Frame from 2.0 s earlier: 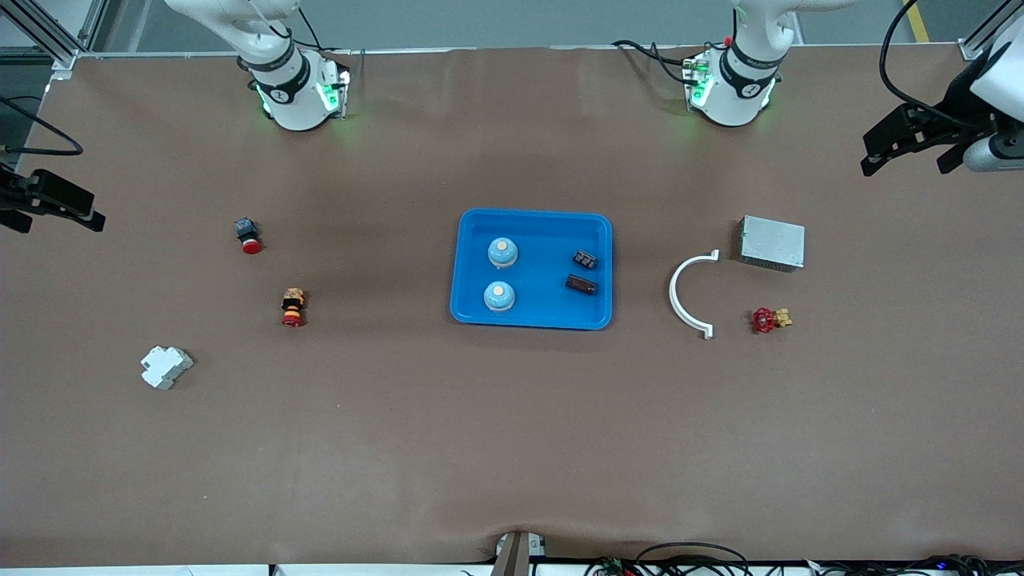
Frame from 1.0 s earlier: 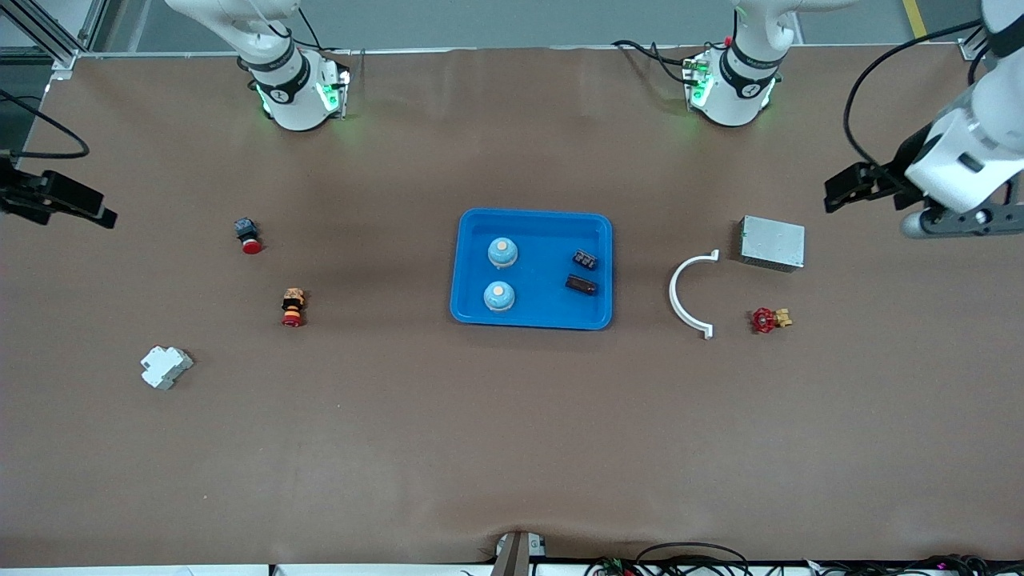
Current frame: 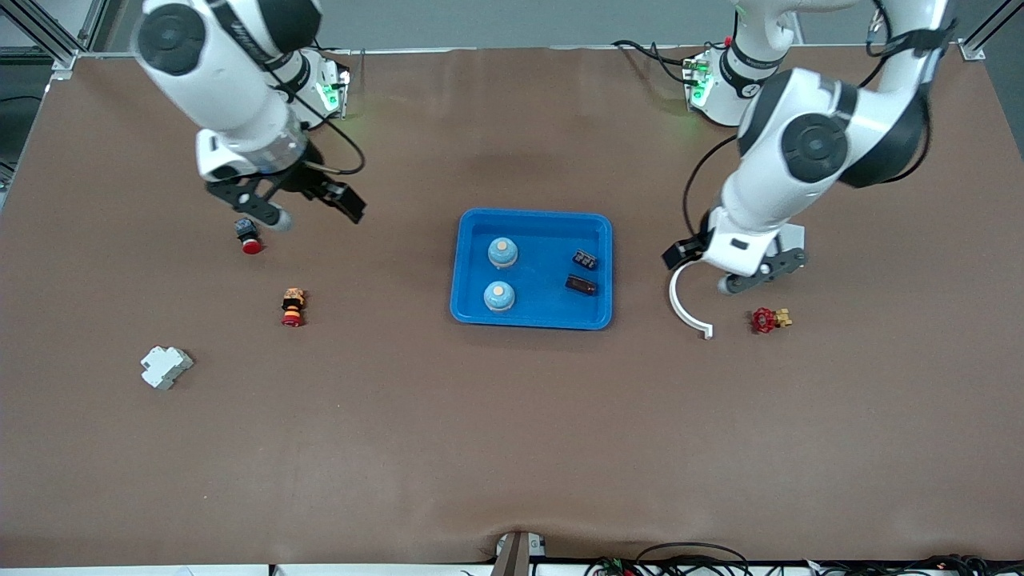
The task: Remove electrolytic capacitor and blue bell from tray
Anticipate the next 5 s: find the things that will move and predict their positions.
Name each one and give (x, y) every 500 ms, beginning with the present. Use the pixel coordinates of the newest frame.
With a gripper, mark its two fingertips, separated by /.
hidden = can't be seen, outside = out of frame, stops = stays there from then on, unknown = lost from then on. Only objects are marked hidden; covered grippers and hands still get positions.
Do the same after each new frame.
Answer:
robot's left gripper: (674, 266)/(719, 247) (620, 269)/(649, 251) (590, 266)/(616, 246) (576, 265)/(595, 247) (581, 263)/(591, 253) (595, 266)/(605, 256) (655, 283)/(667, 272) (712, 293)/(722, 281) (706, 297)/(716, 286) (714, 303)/(724, 292) (714, 317)/(737, 292)
robot's right gripper: (314, 196)/(356, 218) (411, 189)/(448, 212) (454, 203)/(488, 229) (472, 216)/(501, 243) (483, 230)/(510, 257) (488, 242)/(514, 268) (488, 242)/(514, 269) (491, 246)/(511, 267) (494, 250)/(510, 269) (466, 245)/(487, 266) (364, 270)/(392, 287)

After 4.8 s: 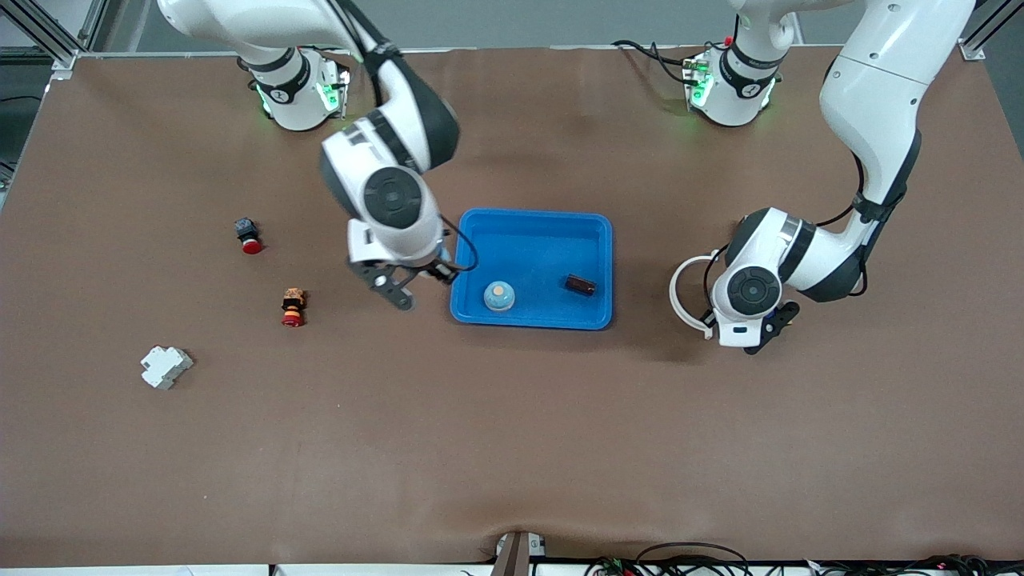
blue bell: hidden hidden (250, 299) (222, 308) (211, 308) (227, 310) stops
robot's left gripper: (717, 307)/(730, 294) (712, 327)/(742, 295) (660, 332)/(686, 296) (609, 330)/(631, 293) (594, 325)/(612, 287) (574, 303)/(590, 266) (577, 293)/(582, 280) (597, 305)/(602, 292) (671, 314)/(677, 298) (747, 318)/(754, 304) (803, 320)/(813, 307)
robot's right gripper: (416, 254)/(441, 274) (296, 284)/(326, 298) (222, 306)/(252, 313) (210, 310)/(238, 315) (194, 310)/(222, 314) (217, 313)/(243, 317) (213, 312)/(249, 317) (207, 316)/(246, 322) (186, 318)/(230, 326) (278, 304)/(318, 321) (396, 271)/(432, 297)

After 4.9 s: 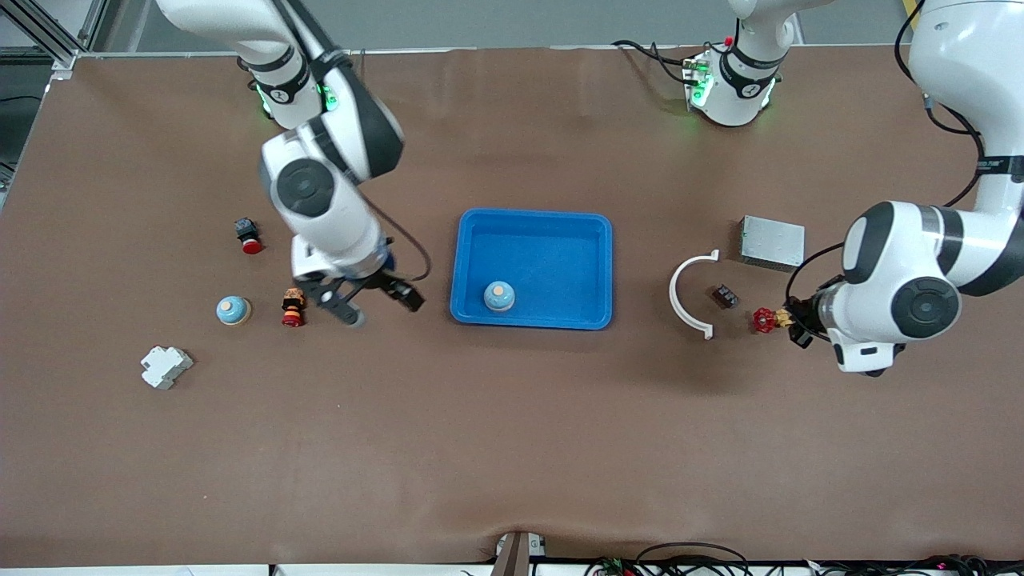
blue bell: (499, 296) (499, 296) (499, 296) (499, 296) (499, 296) (499, 296) (499, 296) (499, 296) hidden (312, 345) (254, 366)
dark brown cylindrical capacitor: hidden hidden (848, 326) (851, 331) (846, 336) (832, 340) (817, 344) stops
robot's left gripper: (796, 320)/(806, 306) (839, 319)/(851, 307) (843, 321)/(857, 312) (841, 330)/(856, 323) (837, 341)/(851, 335) (824, 349)/(838, 345) (814, 350)/(828, 346) (807, 348)/(822, 344) (804, 352)/(844, 341) (836, 341)/(883, 325) (909, 327)/(961, 302)
robot's right gripper: (376, 279)/(413, 305) (456, 244)/(490, 273) (480, 254)/(509, 284) (482, 274)/(510, 303) (480, 279)/(508, 307) (481, 281)/(509, 309) (490, 287)/(508, 306) (488, 271)/(507, 293) (408, 295)/(433, 314) (290, 351)/(319, 363) (228, 371)/(258, 378)

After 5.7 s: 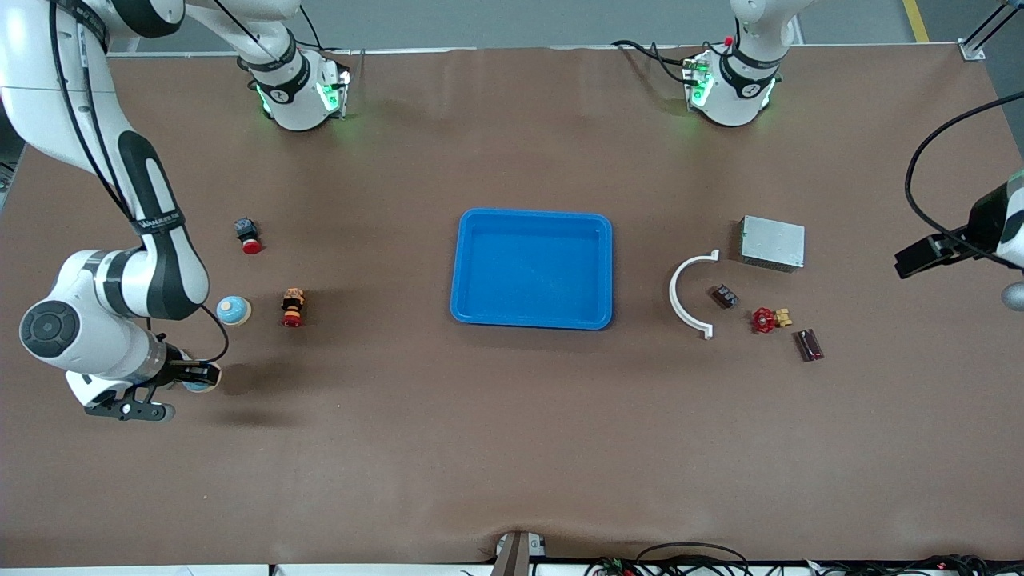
robot's left gripper: (903, 272)/(969, 254) (908, 263)/(979, 250) (915, 251)/(991, 243) (893, 217)/(966, 208) (895, 205)/(968, 197) (885, 208)/(957, 200) (867, 197)/(936, 191) (869, 193)/(938, 188) (865, 188)/(935, 183) stops
robot's right gripper: (182, 377)/(212, 380) (183, 375)/(212, 378) (190, 374)/(218, 377) (192, 374)/(220, 377) (197, 373)/(225, 376) (197, 373)/(226, 376) (188, 373)/(230, 377) (188, 374)/(230, 377) (174, 364)/(219, 367) (148, 340)/(198, 343) (116, 306)/(173, 309)

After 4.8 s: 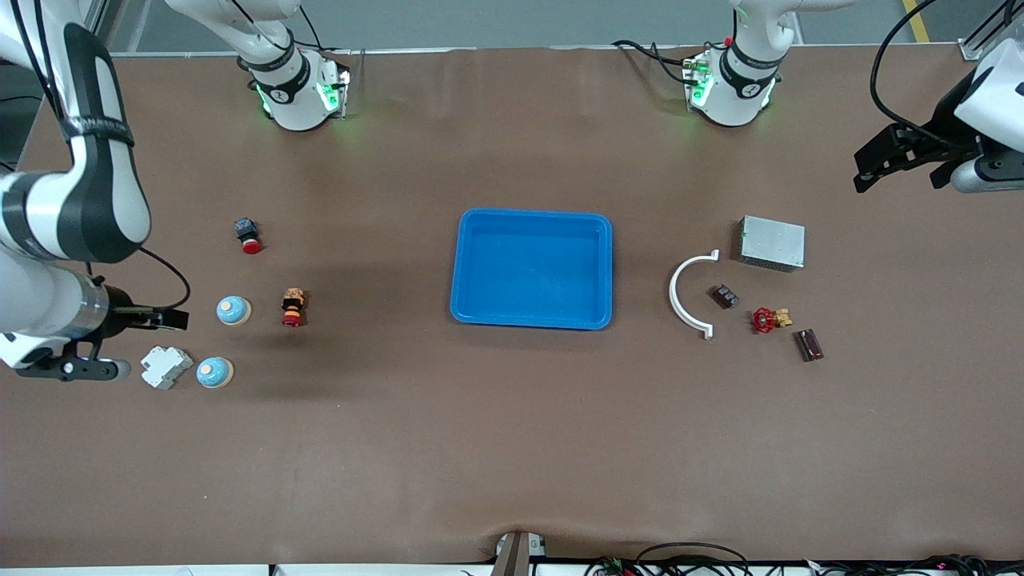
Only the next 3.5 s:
robot's right gripper: (129, 321)/(183, 324) (106, 277)/(165, 280) (95, 248)/(160, 248) (90, 235)/(155, 234) (89, 228)/(154, 227) (86, 223)/(151, 223) (84, 215)/(148, 214) (74, 214)/(140, 214)

